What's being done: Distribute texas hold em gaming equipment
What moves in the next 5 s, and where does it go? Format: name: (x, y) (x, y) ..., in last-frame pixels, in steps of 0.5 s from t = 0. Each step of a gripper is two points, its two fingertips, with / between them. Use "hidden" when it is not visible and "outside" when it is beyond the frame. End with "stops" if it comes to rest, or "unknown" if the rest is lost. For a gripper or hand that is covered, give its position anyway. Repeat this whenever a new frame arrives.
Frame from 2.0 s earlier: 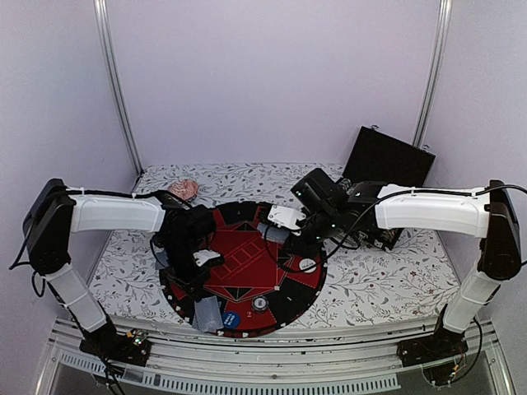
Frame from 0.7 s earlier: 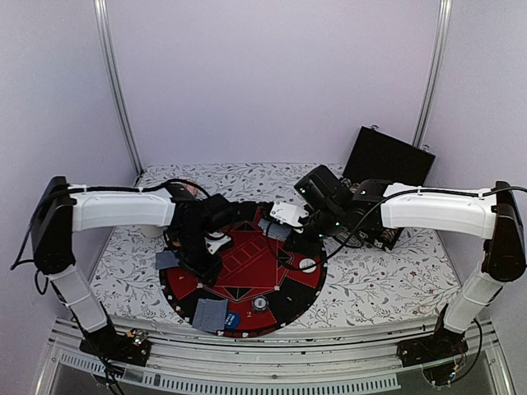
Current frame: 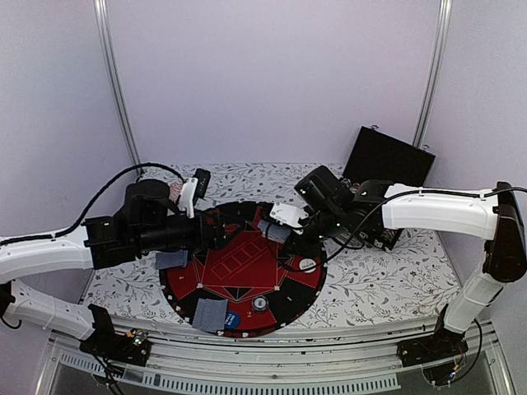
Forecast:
deck of blue-backed cards: (275, 231) (268, 233) (267, 231) (266, 233) (270, 232) (281, 229) (286, 227) stops
ten of diamonds card: hidden hidden hidden (264, 231) (253, 225) (220, 209) hidden hidden hidden hidden hidden
left gripper: (245, 223)/(226, 243) (258, 211)/(250, 227) (259, 219)/(252, 230) (253, 220)/(251, 224) (240, 216)/(239, 219) (209, 204)/(209, 208) (201, 234)/(200, 237) (204, 276)/(202, 278) (203, 289)/(201, 290) stops
right gripper: (278, 230)/(279, 238) (271, 231)/(273, 239) (269, 230)/(271, 238) (269, 231)/(271, 239) (273, 230)/(275, 239) (283, 228)/(285, 236) (287, 226)/(289, 234) stops

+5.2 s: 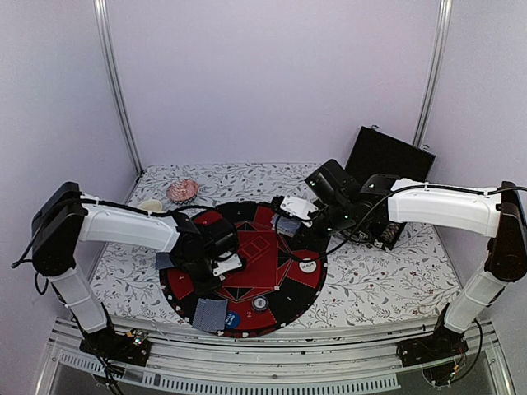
deck of blue-backed cards: (287, 225) (287, 224) (280, 223) (272, 222) (269, 222) (268, 223) (269, 224) (280, 220) (289, 216) stops
low diamonds playing card: hidden hidden hidden hidden (267, 221) (265, 220) (255, 211) (226, 198) hidden hidden hidden
left gripper: (205, 293)/(200, 292) (216, 277)/(200, 282) (255, 203)/(248, 219) (260, 203)/(254, 217) (259, 209)/(256, 216) (257, 210)/(256, 214) (248, 203)/(247, 206) (220, 193)/(218, 196) (207, 206)/(205, 209) (219, 240)/(217, 242) (231, 273)/(228, 274)
right gripper: (288, 223)/(290, 231) (288, 222)/(290, 230) (282, 221)/(284, 229) (275, 220)/(276, 229) (272, 221)/(273, 229) (271, 221)/(273, 230) (272, 222)/(274, 231) (283, 219)/(285, 227) (292, 216)/(294, 224) stops

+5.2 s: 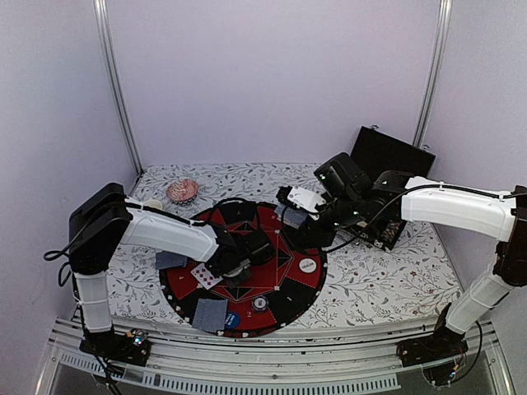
deck of blue-backed cards: (291, 216) (291, 216) (291, 216) (291, 216) (291, 216) (286, 215) (276, 218) (273, 221) (273, 221) (279, 225) (294, 221)
court picture playing card: hidden hidden hidden hidden hidden hidden hidden (271, 219) (267, 217) (254, 207) (235, 204)
left gripper: (235, 285)/(232, 286) (235, 285)/(232, 286) (236, 286)/(231, 286) (238, 283)/(230, 286) (243, 265)/(230, 272) (256, 217)/(242, 232) (264, 204)/(255, 216) (265, 205)/(261, 211) (260, 203)/(258, 206) (246, 197)/(245, 200) (228, 196)/(227, 200)
right gripper: (294, 216)/(296, 224) (294, 216)/(296, 224) (294, 216)/(296, 224) (294, 216)/(296, 224) (294, 216)/(296, 224) (289, 215)/(290, 223) (279, 217)/(280, 226) (276, 221)/(278, 229) (276, 221)/(278, 229) (281, 225)/(283, 233) (296, 220)/(297, 228)

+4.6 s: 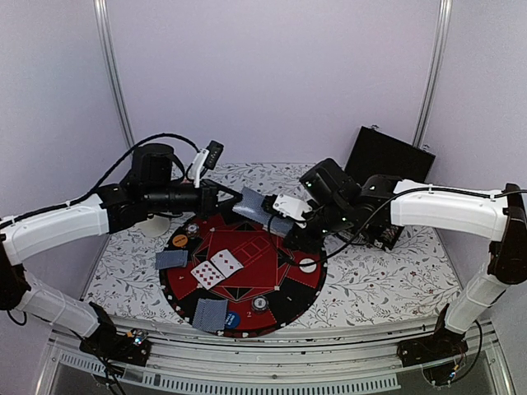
deck of blue-backed cards: (280, 226) (296, 220) (306, 212) (309, 211) (309, 211) (309, 211) (309, 211) (309, 212) (290, 218) (279, 222) (279, 223)
court picture playing card: (252, 205) (233, 204) hidden hidden hidden hidden hidden (241, 252) stops
left gripper: (243, 196)/(242, 199) (226, 196)/(224, 200) (241, 239)/(239, 241) (249, 266)/(247, 268) (251, 274)/(248, 275) (253, 278)/(250, 279) (259, 275)/(250, 279) (269, 234)/(249, 249) (273, 216)/(261, 230) (272, 211)/(269, 216) (265, 208)/(264, 211)
right gripper: (282, 225)/(284, 234) (298, 219)/(300, 227) (308, 211)/(310, 220) (310, 210)/(312, 218) (310, 211)/(312, 219) (310, 211)/(312, 219) (310, 211)/(312, 219) (310, 211)/(312, 220) (292, 218)/(294, 226) (281, 221)/(282, 230) (282, 222)/(283, 230)

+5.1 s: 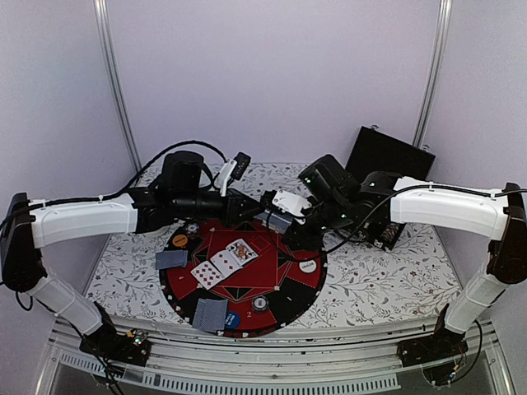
deck of blue-backed cards: (279, 223) (294, 220) (307, 216) (309, 216) (309, 219) (310, 220) (309, 218) (305, 215) (301, 213) (298, 212) (296, 215)
blue-backed playing card: (272, 218) (254, 195) (251, 210) (259, 238) stops
left gripper: (264, 207)/(263, 211) (242, 191)/(241, 194) (242, 204)/(241, 207) (251, 231)/(249, 233) (250, 232)/(248, 234) (251, 231)/(247, 235) (262, 210)/(253, 216) (278, 181)/(275, 187) (289, 191)/(287, 198) (287, 197)/(286, 204) (289, 199)/(288, 202)
right gripper: (282, 222)/(283, 230) (296, 219)/(298, 227) (308, 215)/(310, 223) (311, 215)/(312, 223) (311, 218)/(313, 226) (311, 219)/(313, 227) (310, 217)/(312, 225) (307, 214)/(309, 222) (303, 212)/(305, 221) (300, 212)/(302, 220) (299, 214)/(301, 222)

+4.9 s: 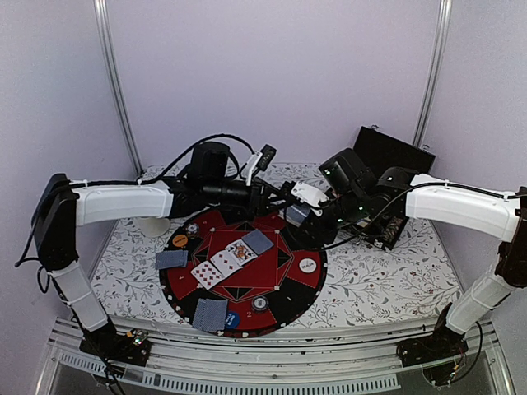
deck of blue-backed cards: (296, 215) (296, 214) (297, 214) (305, 214) (312, 214) (313, 212) (308, 210) (306, 207) (306, 206) (306, 204) (306, 202)
blue-backed playing card: (294, 212) (292, 211) (288, 208) (280, 207) (272, 206) (271, 200) (274, 192) (273, 188) (271, 188) (274, 190) (282, 193)
left gripper: (290, 199)/(289, 202) (287, 197)/(286, 201) (282, 196)/(281, 199) (273, 197)/(273, 200) (265, 197)/(264, 200) (262, 193)/(261, 196) (263, 187)/(262, 190) (262, 182)/(262, 186) (262, 183)/(261, 187) (266, 184)/(265, 188) (275, 186)/(274, 190)
right gripper: (299, 214)/(301, 222) (299, 213)/(301, 222) (300, 213)/(301, 221) (307, 213)/(308, 221) (314, 213)/(315, 221) (315, 212)/(316, 220) (311, 209)/(312, 217) (309, 206)/(310, 215) (308, 205)/(310, 214) (308, 203)/(309, 212) (307, 201)/(309, 209)

